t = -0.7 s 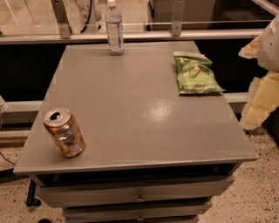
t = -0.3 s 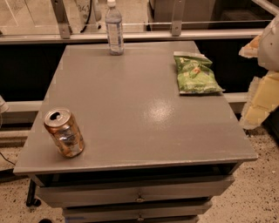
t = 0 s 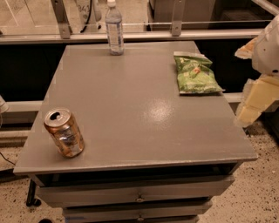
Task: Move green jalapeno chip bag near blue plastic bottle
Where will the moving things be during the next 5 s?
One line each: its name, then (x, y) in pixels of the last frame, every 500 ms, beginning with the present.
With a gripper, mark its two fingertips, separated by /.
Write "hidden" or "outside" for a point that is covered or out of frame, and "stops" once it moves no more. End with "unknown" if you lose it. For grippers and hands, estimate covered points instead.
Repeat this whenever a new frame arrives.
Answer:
green jalapeno chip bag: (196, 74) (196, 74) (196, 74) (196, 74) (196, 74) (195, 73) (195, 71) (195, 69) (199, 59) (203, 46) (208, 37)
robot gripper with yellow fingers: (240, 124)/(236, 54) (223, 111)/(227, 52) (213, 103)/(223, 54) (206, 97)/(222, 59) (199, 91)/(221, 64) (198, 87)/(214, 67) (198, 83)/(208, 69) (198, 79)/(204, 70) (202, 68)/(207, 60) (206, 56)/(211, 48) (211, 47)/(216, 38)

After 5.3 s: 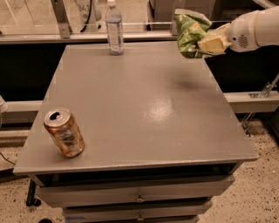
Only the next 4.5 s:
green jalapeno chip bag: (195, 35) (170, 36) (155, 40) (148, 41) (142, 40) (141, 43) (139, 46) (138, 49) stops
robot gripper with yellow fingers: (199, 45)/(204, 37) (174, 45)/(179, 37) (158, 46)/(163, 38) (151, 46)/(155, 38) (145, 45)/(149, 38) (141, 48)/(147, 37) (137, 51)/(145, 36) (135, 53)/(148, 34) (138, 55)/(158, 32) (165, 56)/(183, 30)

